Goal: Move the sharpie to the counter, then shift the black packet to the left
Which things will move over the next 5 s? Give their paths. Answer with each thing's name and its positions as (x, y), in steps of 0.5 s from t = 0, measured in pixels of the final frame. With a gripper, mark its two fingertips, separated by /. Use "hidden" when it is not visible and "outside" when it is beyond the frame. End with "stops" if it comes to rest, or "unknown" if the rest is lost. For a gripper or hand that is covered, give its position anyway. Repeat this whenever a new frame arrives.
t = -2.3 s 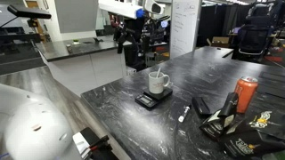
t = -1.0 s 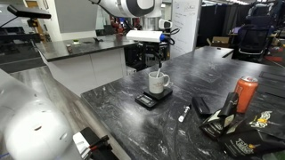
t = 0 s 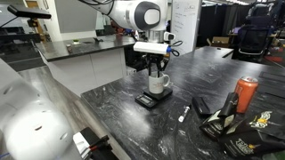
grey sharpie with black cap: (157, 79) (157, 79) (157, 79) (158, 79) (158, 77) (159, 67) (166, 58) (179, 70) (176, 96) (173, 107) (171, 109)
gripper: (159, 76)/(151, 75) (158, 75)/(153, 74) (161, 74)/(155, 74) (162, 76)/(157, 75) (161, 76)/(159, 76) (158, 67)/(156, 67) (168, 43)/(165, 43) (186, 62)/(184, 62) (183, 93)/(181, 92) (175, 102)/(173, 101) (184, 101)/(174, 96)

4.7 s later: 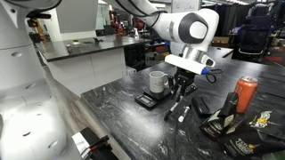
black packet with pale label: (220, 119) (220, 119) (220, 119) (220, 119) (220, 119) (220, 119) (220, 119) (220, 117) (219, 115) (218, 110) (212, 93)
gripper: (178, 102)/(174, 100) (187, 99)/(173, 93) (194, 84)/(174, 79) (211, 78)/(186, 71) (224, 91)/(197, 80) (239, 98)/(209, 86) (242, 110)/(213, 96) (231, 115)/(214, 106) (221, 109)/(219, 108) (219, 102)/(219, 101) (213, 82)/(213, 82)

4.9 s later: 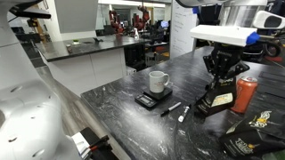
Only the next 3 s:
black packet with pale label: (218, 96) (197, 85) (183, 86) (178, 84) (183, 87) (186, 88) (186, 88)
gripper: (217, 88)/(217, 87) (197, 76)/(197, 76) (181, 79)/(181, 79) (177, 79)/(176, 78) (183, 81)/(182, 81) (185, 81)/(185, 81) (188, 81)/(178, 78)

